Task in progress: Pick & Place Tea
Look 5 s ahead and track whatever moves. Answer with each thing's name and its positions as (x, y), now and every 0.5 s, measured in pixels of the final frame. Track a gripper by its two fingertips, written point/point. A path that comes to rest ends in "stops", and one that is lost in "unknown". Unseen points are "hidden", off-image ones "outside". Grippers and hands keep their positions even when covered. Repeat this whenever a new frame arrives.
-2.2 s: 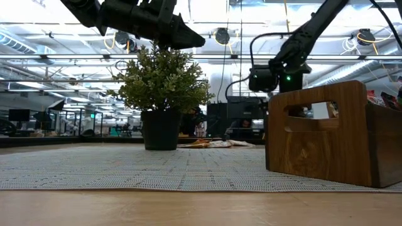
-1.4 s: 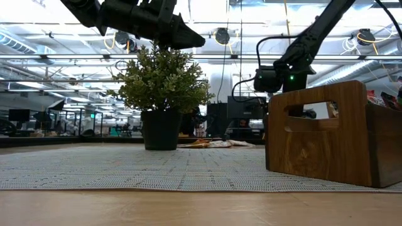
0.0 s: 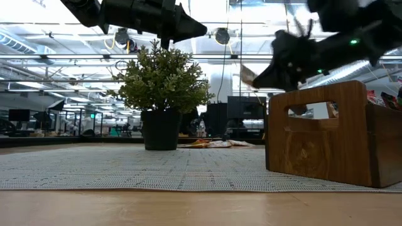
pink floral tea packet: (249, 77) (248, 68) (247, 60) (248, 55) (247, 45) (252, 18) (284, 10) (332, 30) (381, 50) (378, 68) (374, 85)
robot's left gripper: (208, 31)/(209, 30) (218, 37)/(221, 31) (246, 45)/(259, 29) (248, 51)/(257, 41) (254, 45)/(254, 44) outside outside outside (380, 6)/(380, 6) (369, 26)/(369, 26) (370, 42)/(370, 42)
robot's right gripper: (252, 83)/(252, 83) (251, 76)/(251, 76) (250, 69)/(250, 68) (251, 66)/(251, 66) (252, 67)/(252, 67) (256, 72)/(257, 70) (291, 31)/(291, 31) (298, 27)/(298, 27) (299, 25)/(299, 25) (302, 22)/(302, 22) (302, 22)/(302, 22)

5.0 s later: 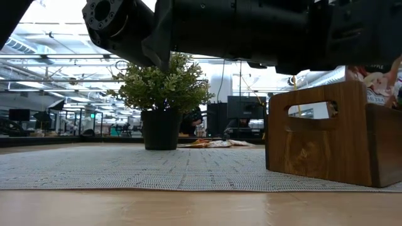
pink floral tea packet: (374, 85) (377, 94) (379, 101) (378, 104) (378, 104) (378, 104) hidden hidden hidden (322, 105) (322, 106)
wooden tea box: (345, 134) (345, 134) (345, 134) (345, 134) (345, 134) (346, 134) (346, 134) (344, 135) (338, 135) (333, 136) (330, 136)
robot's left gripper: (370, 42)/(370, 42) (370, 55)/(370, 55) (366, 57)/(374, 56) (354, 32)/(378, 27) outside outside outside outside stops
robot's right gripper: (302, 22)/(302, 22) (302, 22)/(302, 22) (302, 22)/(302, 22) (302, 22)/(302, 22) outside (397, 85)/(397, 85) (387, 135)/(387, 135) (356, 132)/(356, 132) (381, 137)/(381, 137) (342, 128)/(342, 128) (339, 123)/(339, 123)

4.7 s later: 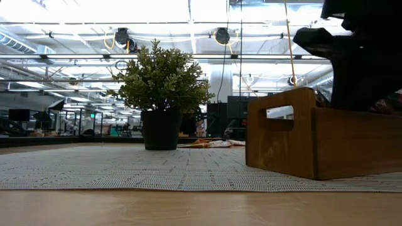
robot's left gripper: outside outside outside (240, 22)/(247, 19) (214, 46)/(218, 42) (216, 45)/(219, 42) (215, 50)/(219, 48) stops
robot's right gripper: (333, 123)/(333, 123) (343, 116)/(343, 116) (314, 8)/(314, 8) (303, 78)/(310, 77) (311, 118)/(322, 120) (313, 131)/(326, 134) (310, 137)/(322, 141) (309, 137)/(321, 141) (311, 138)/(319, 141) (316, 140)/(316, 140) (311, 135)/(311, 135)

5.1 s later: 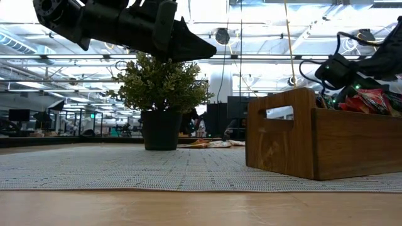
robot's left gripper: (215, 53)/(218, 51) (215, 55)/(218, 55) (213, 63)/(216, 63) stops
robot's right gripper: (309, 135)/(309, 135) (257, 77)/(258, 78) (279, 118)/(286, 117) (287, 146)/(302, 144) (308, 130)/(321, 125) (294, 136)/(307, 132) (309, 144)/(321, 138) (311, 141)/(321, 136) (316, 149)/(325, 146) (319, 146)/(319, 146) (299, 90)/(299, 90)

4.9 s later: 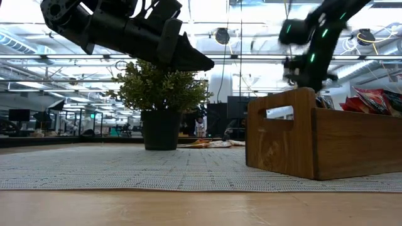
orange-brown tea packet: hidden (305, 3) (316, 11) (337, 54) (350, 96) (349, 111) (349, 114) stops
robot's left gripper: (212, 66)/(216, 65) (213, 65)/(216, 64) (213, 65)/(216, 64) (212, 66)/(216, 63) (212, 66)/(216, 63) (213, 66)/(216, 63) (213, 63)/(217, 60) (239, 23)/(243, 15) (291, 41)/(299, 37) (329, 5)/(330, 4) (355, 33)/(355, 33)
robot's right gripper: (303, 105)/(303, 105) (290, 13)/(290, 13) outside (333, 41)/(333, 41) (348, 96)/(348, 96) (344, 110)/(327, 96) (332, 3)/(316, 6) (312, 31)/(310, 32) (319, 31)/(320, 33) (319, 46)/(319, 48) (318, 47)/(319, 49)

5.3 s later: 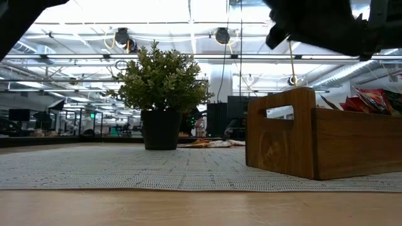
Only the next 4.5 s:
orange-brown tea packet: (349, 114) (349, 115) (340, 116) (326, 117) (312, 117) (305, 117) (304, 116) hidden hidden hidden
wooden tea box: (330, 136) (330, 136) (327, 137) (320, 137) (314, 138) (312, 138) (312, 138) (312, 138) (307, 138) (302, 138)
robot's left gripper: (359, 51)/(360, 51) (372, 90)/(372, 90) (360, 124)/(360, 124) (330, 129)/(330, 129) (296, 111)/(296, 111) (309, 98)/(309, 98) (326, 111)/(326, 111) (334, 141)/(334, 141) (315, 145)/(316, 145) (299, 143)/(300, 144)

